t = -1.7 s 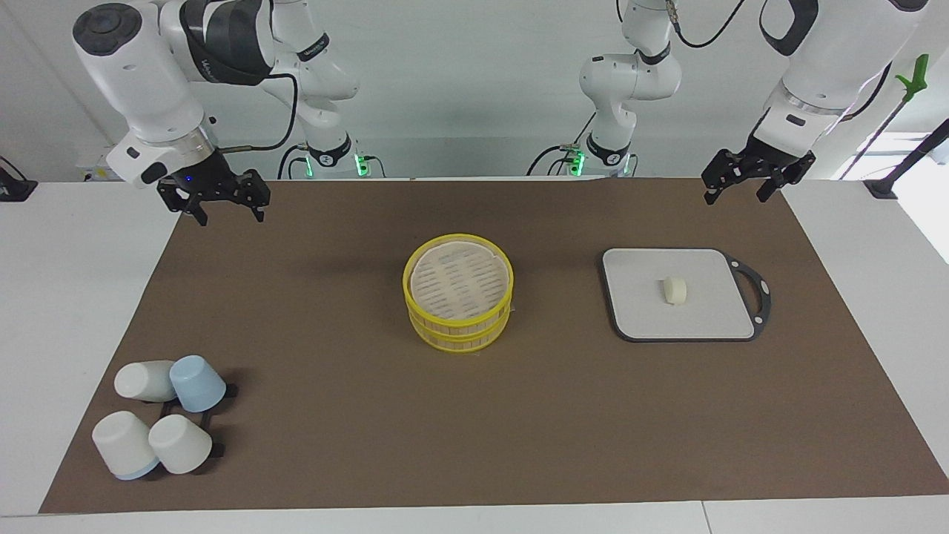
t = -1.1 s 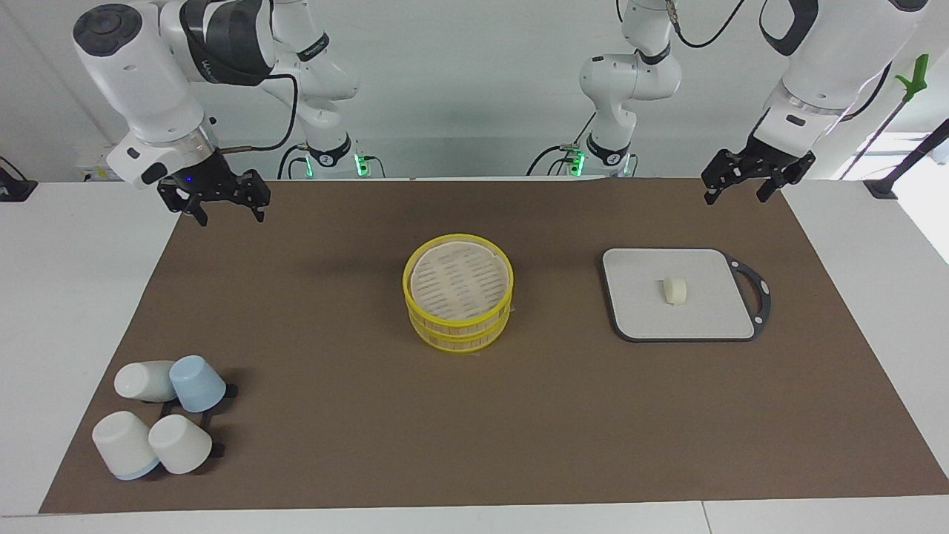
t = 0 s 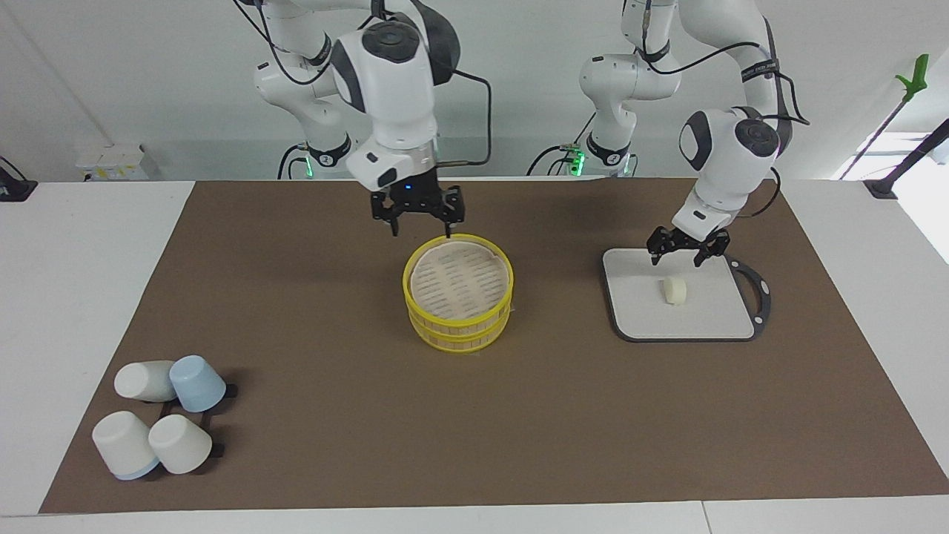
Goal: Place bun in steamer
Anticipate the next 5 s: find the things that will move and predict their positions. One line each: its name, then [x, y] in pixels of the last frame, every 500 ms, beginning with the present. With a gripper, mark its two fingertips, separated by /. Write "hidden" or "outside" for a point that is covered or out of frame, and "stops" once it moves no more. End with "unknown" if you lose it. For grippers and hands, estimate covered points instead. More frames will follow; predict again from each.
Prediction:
yellow-rimmed bamboo steamer lid: [458, 283] [458, 283] [458, 283] [458, 283] [458, 283] [444, 288] [375, 302] [254, 316] [198, 326] [206, 329] [210, 326]
small white bun: [675, 291] [675, 291] [673, 291] [677, 289] [690, 277] [691, 262] [669, 261] [588, 264] [476, 280] [461, 289] [460, 289]
robot's left gripper: [657, 261]/[697, 262] [651, 284]/[690, 287] [659, 291]/[680, 293] [668, 293]/[677, 294] [686, 274]/[694, 274] [682, 260]/[690, 260] [670, 260]/[678, 259] [533, 261]/[540, 260] [466, 280]/[473, 279] [446, 292]/[461, 290] [442, 295]/[480, 288]
robot's right gripper: [396, 234]/[444, 236] [467, 257]/[513, 257] [486, 275]/[530, 274] [499, 280]/[528, 280] [501, 285]/[526, 286] [510, 285]/[513, 285] [420, 300]/[424, 300] [285, 314]/[289, 314] [258, 317]/[263, 318] [269, 317]/[273, 318] [272, 317]/[276, 317]

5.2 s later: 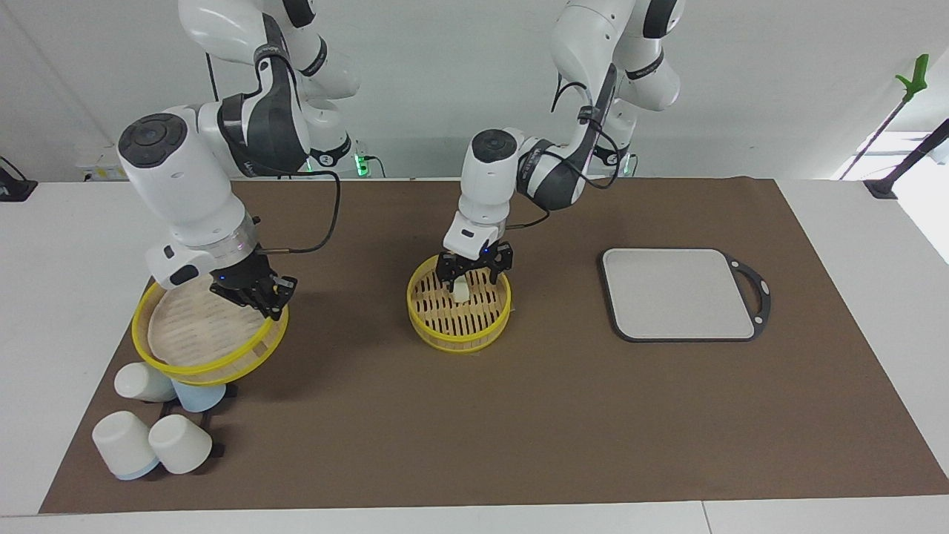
yellow-rimmed bamboo steamer lid: [211, 326] [317, 304] [394, 294] [453, 288] stops
robot's left gripper: [450, 292]/[489, 284] [524, 264]/[562, 250] [666, 233]/[705, 220] [712, 201]/[757, 195] [706, 187]/[753, 186] [705, 177]/[755, 178] stops
robot's right gripper: [274, 317]/[279, 317] [395, 295]/[399, 295] [497, 275]/[501, 275] [510, 288]/[514, 289] stops

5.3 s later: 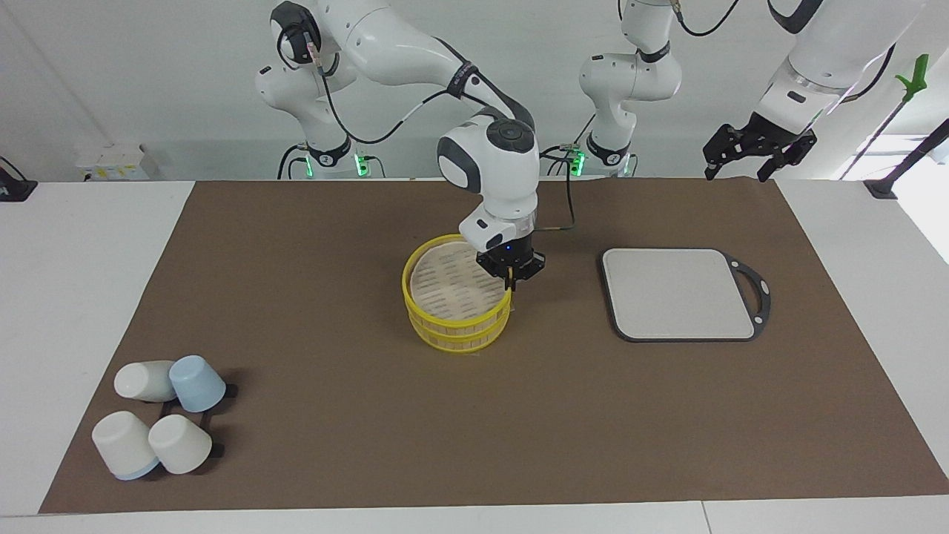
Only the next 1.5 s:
robot's right gripper: [498, 287]/[515, 289] [409, 243]/[460, 245] [215, 250]/[274, 247] [195, 248]/[249, 247]

